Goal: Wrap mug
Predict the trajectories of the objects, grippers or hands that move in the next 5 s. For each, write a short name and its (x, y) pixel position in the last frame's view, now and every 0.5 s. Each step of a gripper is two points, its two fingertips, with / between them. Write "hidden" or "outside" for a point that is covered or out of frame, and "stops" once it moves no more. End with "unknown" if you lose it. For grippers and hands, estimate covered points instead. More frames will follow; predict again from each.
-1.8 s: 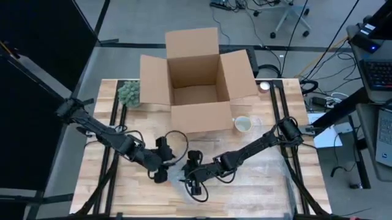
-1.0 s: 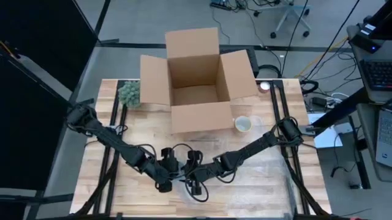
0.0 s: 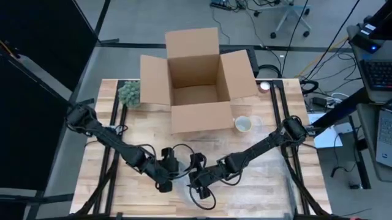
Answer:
right gripper: (186, 185)/(186, 169) (183, 185)/(183, 169) (179, 184)/(180, 169) (178, 184)/(179, 169) (178, 184)/(179, 169) (178, 184)/(179, 169) (180, 185)/(181, 169) (181, 185)/(181, 168) (179, 184)/(179, 168) stops

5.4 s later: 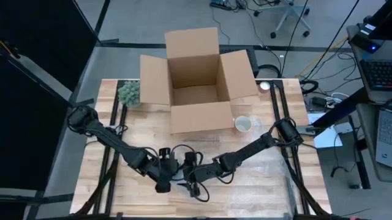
right gripper: (176, 184)/(178, 168) (175, 184)/(176, 169) (175, 185)/(175, 169) (175, 185)/(175, 169) (175, 185)/(175, 169) (176, 185)/(175, 169) (176, 185)/(175, 169) (176, 185)/(175, 169) (176, 185)/(175, 169) (181, 184)/(180, 168) (206, 170)/(206, 159)

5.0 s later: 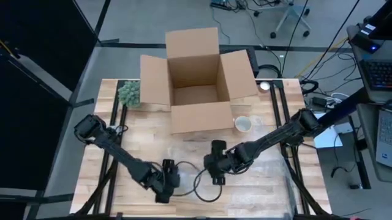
bubble wrap sheet: (193, 171) (194, 171) (194, 171) (195, 170) (195, 170) (195, 171) (194, 171) (190, 172) (187, 173) (186, 173) (184, 174)
right gripper: (206, 170)/(206, 159) (214, 170)/(214, 159) (214, 168)/(214, 161) (218, 160)/(218, 155) (220, 155)/(220, 152) (219, 158)/(219, 155) (214, 162)/(214, 160) (199, 169)/(199, 167) (188, 173)/(188, 172) (183, 175)/(183, 173) (178, 176)/(178, 174)

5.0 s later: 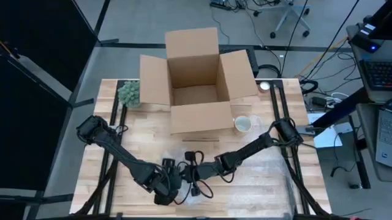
bubble wrap sheet: (184, 174) (183, 174) (182, 174) (182, 174) (180, 173) (179, 171) (178, 172) (178, 172) stops
left gripper: (181, 182)/(181, 175) (173, 180)/(173, 172) (167, 180)/(167, 170) (171, 183)/(171, 172) (170, 182)/(170, 170) (170, 181)/(170, 168) (173, 181)/(172, 169) (174, 182)/(172, 171) (173, 184)/(172, 172) stops
right gripper: (178, 176)/(178, 174) (177, 176)/(177, 174) (176, 176)/(176, 174) (175, 175)/(175, 174) (173, 173)/(173, 171) (171, 170)/(171, 169) (171, 171)/(171, 169) (171, 172)/(171, 169) (174, 172)/(174, 167) (180, 172)/(179, 164) (175, 178)/(174, 169)

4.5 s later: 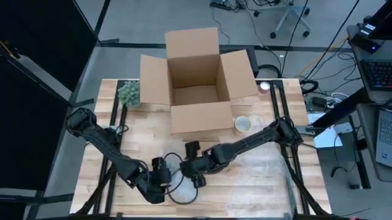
left gripper: (171, 185)/(171, 173) (171, 185)/(171, 173) (171, 185)/(171, 173) (170, 185)/(169, 173) (165, 182)/(165, 169) (165, 170)/(163, 159) (169, 164)/(165, 155) (173, 170)/(169, 162) (172, 170)/(169, 162) (163, 163)/(161, 156) (164, 167)/(162, 159)
right gripper: (180, 172)/(179, 164) (175, 178)/(174, 169) (171, 183)/(169, 173) stops

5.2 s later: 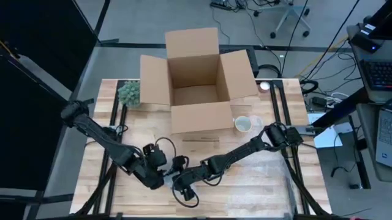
left gripper: (167, 171)/(165, 163) (170, 173)/(168, 166) (173, 175)/(171, 169) (173, 175)/(171, 169) (172, 178)/(170, 169) (170, 176)/(168, 166) (159, 167)/(158, 159) (163, 168)/(161, 160) (165, 170)/(163, 162) (166, 172)/(163, 163) (169, 175)/(167, 167)
right gripper: (170, 183)/(167, 175) (173, 183)/(171, 173) (176, 183)/(174, 171) (176, 194)/(174, 182) (171, 187)/(171, 177) stops

